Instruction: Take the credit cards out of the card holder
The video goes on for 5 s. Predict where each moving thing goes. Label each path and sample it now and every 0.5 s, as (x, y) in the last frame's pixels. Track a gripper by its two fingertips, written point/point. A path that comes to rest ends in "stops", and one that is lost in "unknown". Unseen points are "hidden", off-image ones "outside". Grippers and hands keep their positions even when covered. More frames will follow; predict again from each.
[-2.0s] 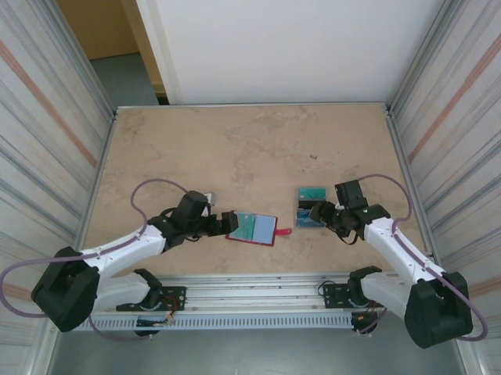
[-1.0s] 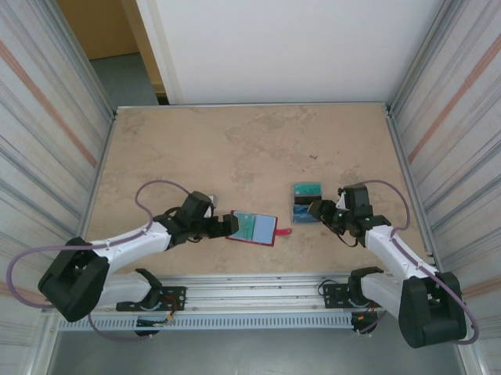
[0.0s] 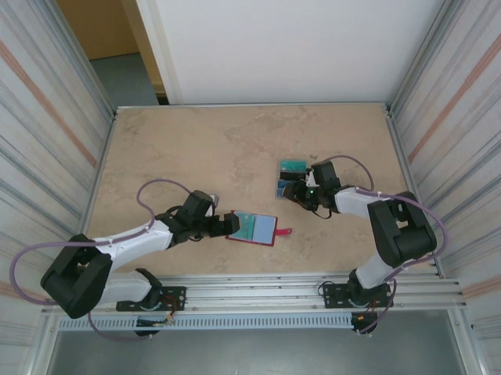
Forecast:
red card holder: (252, 228) (252, 228) (252, 228) (261, 229) stops
teal credit card: (243, 226) (243, 226) (243, 226) (252, 227) (256, 228) stops
robot's left gripper: (215, 226)/(238, 222) (217, 226)/(240, 222) (231, 223)/(253, 220) (241, 224)/(260, 221) (232, 225)/(251, 222) (227, 224)/(247, 223) stops
robot's right gripper: (285, 193)/(293, 199) (283, 190)/(291, 195) (292, 192)/(300, 196) (291, 203)/(298, 206) (280, 216)/(286, 218) (270, 220)/(275, 222) (266, 226)/(270, 228) (264, 228)/(268, 230) (261, 227)/(265, 228) (262, 227)/(263, 227) (266, 226)/(267, 226)

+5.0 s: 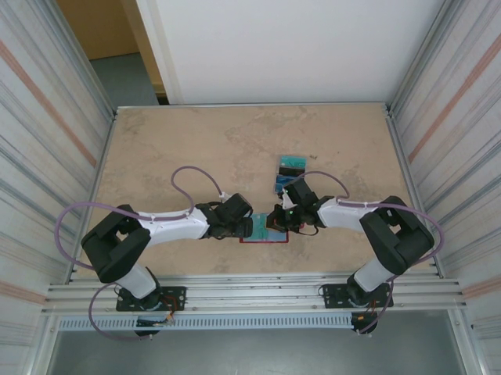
teal credit card: (258, 227) (263, 226) (264, 226) (265, 225) (266, 225) (265, 224) (265, 223) (272, 210) (278, 196) (285, 182) (288, 162)
robot's left gripper: (227, 225)/(248, 225) (229, 221)/(250, 223) (227, 216)/(249, 220) (234, 213)/(259, 222) (234, 213)/(259, 223) (235, 213)/(260, 223) (236, 214)/(261, 223) (235, 213)/(260, 223) (232, 208)/(258, 217) (222, 202)/(249, 209) (214, 199)/(242, 203)
robot's right gripper: (267, 226)/(267, 226) (273, 226)/(273, 226) (272, 225)/(273, 225) (273, 224)/(273, 224) (274, 224)/(275, 224) (269, 222)/(272, 224) (270, 223)/(270, 223) (278, 220)/(278, 221) (284, 218)/(284, 218) (290, 187)/(290, 187) (292, 162)/(293, 162)

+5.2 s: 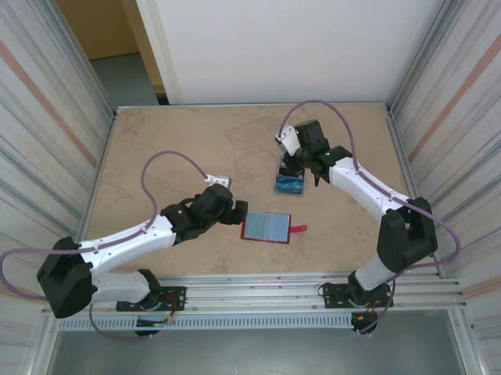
clear tray of cards: (290, 175) (290, 175) (290, 175) (290, 175) (290, 175) (287, 176) (283, 176) (282, 177) (281, 175) stops
robot's left gripper: (214, 198)/(242, 202) (211, 196)/(239, 199) (208, 195)/(236, 197) (204, 194)/(232, 195) (203, 193)/(231, 194) stops
robot's right gripper: (289, 154)/(289, 154) (288, 154)/(288, 154) (289, 159)/(289, 159) (293, 161)/(293, 161) (293, 162)/(293, 162) (289, 165)/(289, 164) (283, 165)/(283, 164) (285, 165)/(286, 161) (287, 157)/(288, 154) (288, 154)/(292, 149) (284, 158)/(290, 154)

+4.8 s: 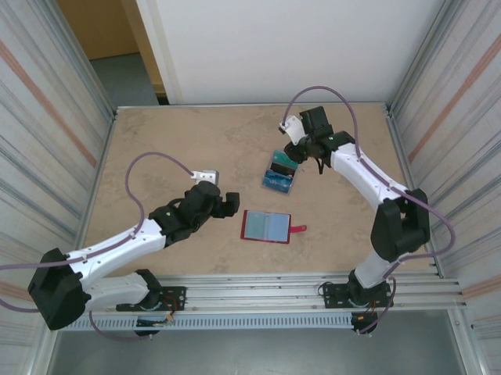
robot's left gripper: (205, 191)/(233, 192) (202, 194)/(230, 192) (179, 212)/(206, 202) (168, 220)/(191, 206) (169, 222)/(192, 207) (170, 222)/(193, 207) (171, 222)/(194, 208) (174, 219)/(198, 205) (181, 213)/(207, 203) (203, 208)/(232, 207) (215, 218)/(243, 223)
robot's right gripper: (288, 149)/(294, 145) (278, 186)/(284, 185) (259, 221)/(269, 219) (246, 227)/(258, 223) (245, 232)/(258, 228) (245, 234)/(256, 230) (249, 234)/(254, 232) (254, 234)/(260, 231) (265, 231)/(275, 228) (279, 228)/(288, 228) (279, 219)/(285, 220)

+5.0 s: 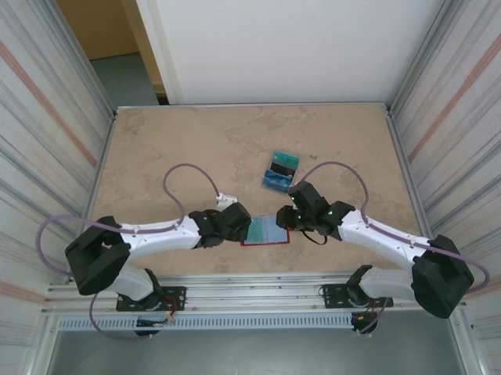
teal credit card: (253, 230) (253, 230) (254, 230) (256, 230) (256, 230) (256, 230) (256, 229) (256, 229) (257, 229) (261, 228) (264, 228)
robot's right gripper: (279, 219)/(285, 220) (269, 227)/(273, 228) (263, 228)/(266, 229) (261, 230)/(265, 231) (261, 230)/(265, 231) (263, 230)/(266, 230) (261, 231)/(264, 231) (262, 231)/(262, 231) (263, 230)/(263, 230) (270, 229)/(271, 229) (272, 228)/(272, 228)

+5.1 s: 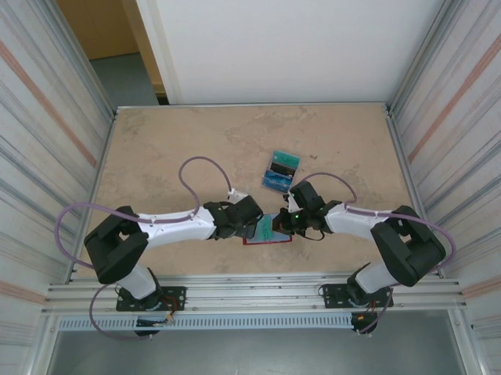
teal credit card: (264, 228) (266, 229) (267, 229) (267, 229) (268, 226) (274, 218) (277, 196) (282, 164) (287, 155) stops
robot's left gripper: (223, 215)/(250, 221) (231, 216)/(257, 225) (232, 217)/(258, 226) (232, 217)/(258, 226) (233, 217)/(259, 226) (231, 215)/(257, 223) (225, 215)/(252, 223) (222, 216)/(250, 222) (221, 215)/(249, 221) stops
robot's right gripper: (272, 228)/(273, 228) (274, 228)/(275, 228) (273, 229)/(276, 230) (270, 227)/(272, 229) (271, 226)/(272, 226) (279, 219)/(279, 219) (279, 199)/(280, 199) (286, 167)/(286, 167) (291, 155)/(291, 155) stops

